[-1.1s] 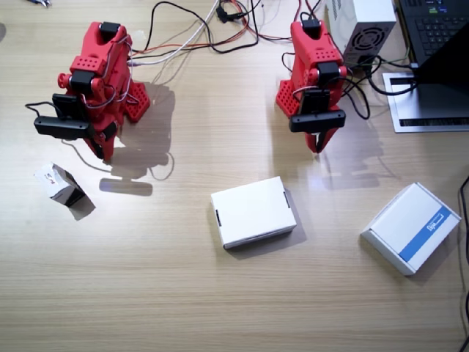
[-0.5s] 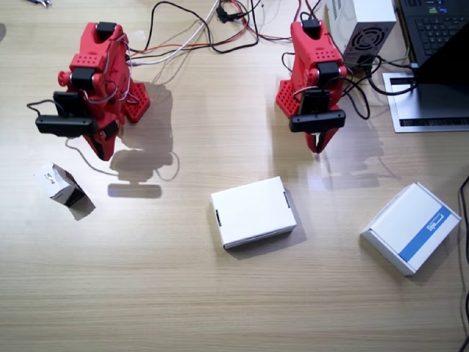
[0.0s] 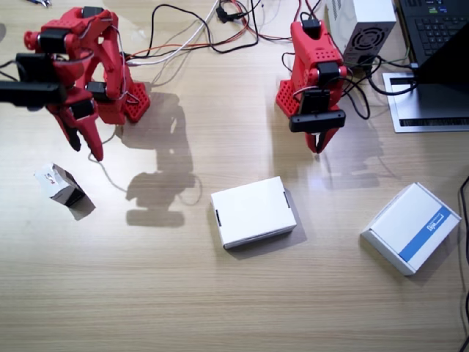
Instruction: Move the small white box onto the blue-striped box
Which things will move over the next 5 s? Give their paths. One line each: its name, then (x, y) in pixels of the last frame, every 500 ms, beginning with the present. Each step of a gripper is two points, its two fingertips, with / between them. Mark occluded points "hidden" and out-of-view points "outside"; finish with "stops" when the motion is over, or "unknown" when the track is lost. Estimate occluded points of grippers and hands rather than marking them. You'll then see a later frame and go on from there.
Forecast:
small white box: (60, 185) (60, 185) (72, 184) (84, 183) (96, 182) (203, 202) (245, 207) (248, 209) (247, 211) (251, 211) (262, 208)
robot's left gripper: (315, 158)/(315, 158) (314, 160)/(314, 160) (315, 163)/(315, 163) (315, 163)/(315, 163) (315, 163)/(315, 163) (315, 163)/(315, 163) (314, 162)/(314, 162) (305, 134)/(313, 132) (251, 181)/(265, 170) (243, 205)/(257, 191) (261, 221)/(275, 204)
robot's right gripper: (78, 153)/(97, 164) (19, 167)/(59, 170) (39, 195)/(75, 187) (56, 193)/(77, 188) (96, 184)/(107, 183) (218, 206)/(227, 201) (250, 220)/(282, 201) (128, 245)/(140, 251) (92, 161)/(92, 161) (101, 159)/(101, 159) (103, 160)/(103, 160)

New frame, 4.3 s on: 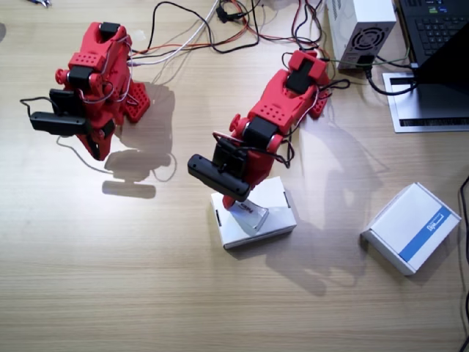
small white box: (247, 213) (257, 209) (268, 206) (278, 203) (339, 200) (400, 196) (425, 202) (439, 207) (443, 215) stops
robot's left gripper: (242, 206)/(256, 192) (251, 206)/(266, 191) (258, 225)/(271, 209) (275, 213)/(281, 207) (411, 190)/(412, 182) (438, 199)/(437, 189) (462, 206)/(459, 193) (468, 210)/(465, 201) outside (434, 168)/(433, 160) (324, 145)/(325, 145)
robot's right gripper: (98, 160)/(98, 160) (102, 159)/(102, 159) (105, 160)/(105, 160) stops

